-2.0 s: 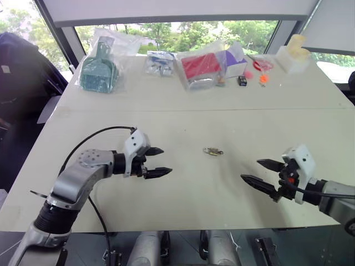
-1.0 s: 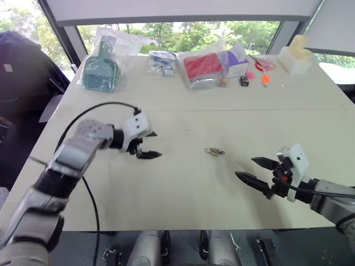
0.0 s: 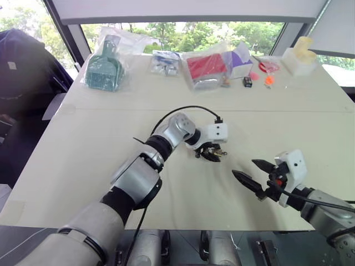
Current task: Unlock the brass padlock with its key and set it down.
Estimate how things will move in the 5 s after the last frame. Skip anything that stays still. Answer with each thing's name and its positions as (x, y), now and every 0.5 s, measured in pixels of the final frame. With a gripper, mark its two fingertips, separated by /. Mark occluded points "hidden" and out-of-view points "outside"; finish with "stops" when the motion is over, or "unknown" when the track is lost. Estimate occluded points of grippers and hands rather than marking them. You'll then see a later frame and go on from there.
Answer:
brass padlock: (216, 152) (210, 139) (214, 125) (212, 124) (215, 124) (216, 124) (217, 123) (217, 124) (215, 124) stops
small metal key: (224, 154) (219, 140) (222, 123) (221, 122) (223, 122) (225, 122) (226, 121) (226, 121) (225, 122) stops
left gripper: (220, 147)/(221, 161) (214, 135)/(216, 145) (219, 120)/(221, 129) (218, 119)/(220, 129) (220, 119)/(223, 129) (222, 119)/(225, 129) (223, 118)/(226, 128) (223, 118)/(225, 128) (222, 119)/(224, 128) (220, 119)/(223, 129) (220, 120)/(221, 130)
right gripper: (251, 160)/(232, 170) (244, 142)/(228, 141) (228, 122)/(223, 122) (226, 118)/(223, 119) (224, 117)/(222, 119) (224, 114)/(222, 118) (225, 113)/(224, 117) (228, 112)/(226, 118) (227, 113)/(225, 119) (226, 113)/(225, 120) (224, 115)/(223, 121)

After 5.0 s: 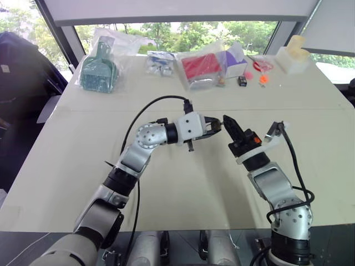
brass padlock: (214, 125) (216, 124) (217, 124) (214, 125) (213, 125) (212, 123) (211, 120) (211, 120) (215, 122) (222, 122) (221, 124)
small metal key: (223, 123) (225, 121) (225, 121) (224, 122) (223, 122) (222, 121) (221, 119) (221, 119) (226, 120) (234, 121) (233, 123)
left gripper: (220, 120)/(221, 130) (222, 118)/(224, 129) (223, 119)/(225, 129) (219, 120)/(222, 129) (218, 120)/(221, 129) (217, 118)/(219, 128) (217, 115)/(218, 124) (217, 114)/(217, 123) (222, 115)/(222, 126) (230, 116)/(228, 128) (229, 119)/(228, 130)
right gripper: (224, 115)/(223, 121) (222, 114)/(221, 120) (225, 114)/(223, 119) (226, 111)/(225, 119) (224, 117)/(223, 121) (223, 116)/(222, 120) (223, 115)/(221, 118) (221, 114)/(220, 119) (223, 119)/(221, 122) (221, 122)/(220, 126) (223, 122)/(222, 125)

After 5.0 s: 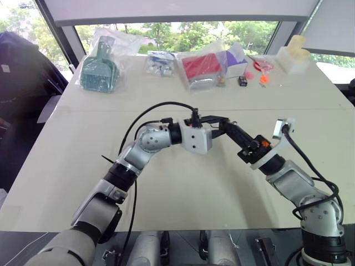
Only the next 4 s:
brass padlock: (221, 124) (214, 131) (218, 127) (219, 126) (217, 126) (216, 126) (216, 126) (214, 136) (209, 145)
small metal key: (233, 123) (225, 128) (229, 124) (230, 124) (229, 124) (226, 130) (225, 131) hidden hidden
left gripper: (229, 119)/(228, 130) (221, 110)/(221, 139) (208, 107)/(214, 133) (206, 104)/(214, 129) (210, 100)/(216, 125) (207, 96)/(215, 121) (206, 94)/(214, 119) (182, 99)/(194, 118) (171, 126)/(184, 141)
right gripper: (223, 122)/(222, 125) (219, 129)/(217, 132) (222, 125)/(221, 128) (223, 124)/(222, 128) (220, 124)/(220, 127) (218, 126)/(218, 129) (217, 126)/(217, 130) (216, 136)/(216, 139) (211, 144)/(211, 147)

